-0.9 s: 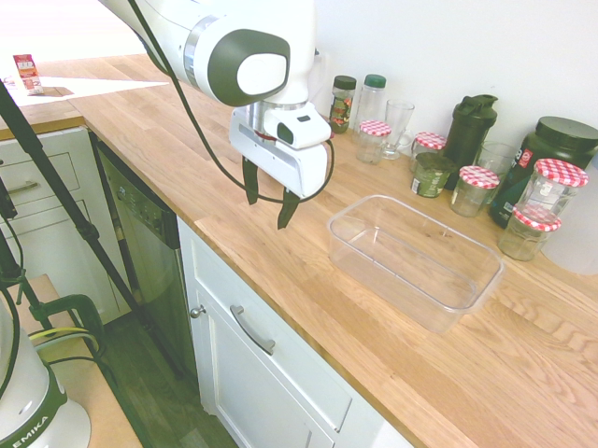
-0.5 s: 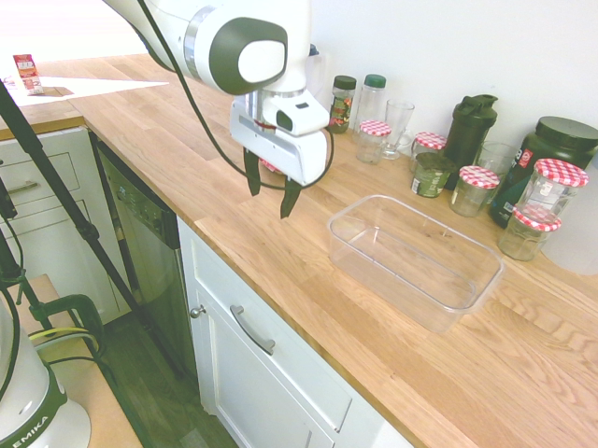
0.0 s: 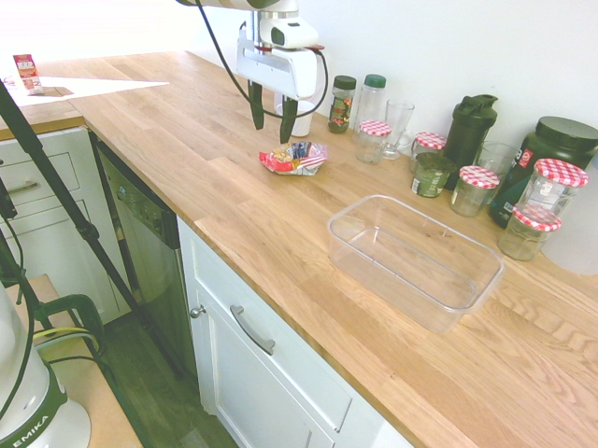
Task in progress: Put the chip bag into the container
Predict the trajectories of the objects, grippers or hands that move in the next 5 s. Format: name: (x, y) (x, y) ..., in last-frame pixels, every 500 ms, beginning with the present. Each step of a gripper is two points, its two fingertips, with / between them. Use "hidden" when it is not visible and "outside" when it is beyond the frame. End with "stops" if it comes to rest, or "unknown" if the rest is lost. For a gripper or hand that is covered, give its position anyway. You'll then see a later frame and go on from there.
colorful chip bag: (294, 159) (294, 159) (294, 159) (295, 159) (295, 159) (297, 160) (302, 155) (314, 129) (326, 103) (368, 163) (381, 237)
gripper: (286, 139)/(263, 125) (298, 121)/(278, 112) (309, 123)/(290, 114) (315, 146)/(297, 137) (315, 153)/(297, 144) (316, 154)/(301, 147) (315, 153)/(308, 150) (314, 135)/(313, 135) (337, 89)/(337, 89) (389, 153)/(389, 153) (406, 231)/(406, 231)

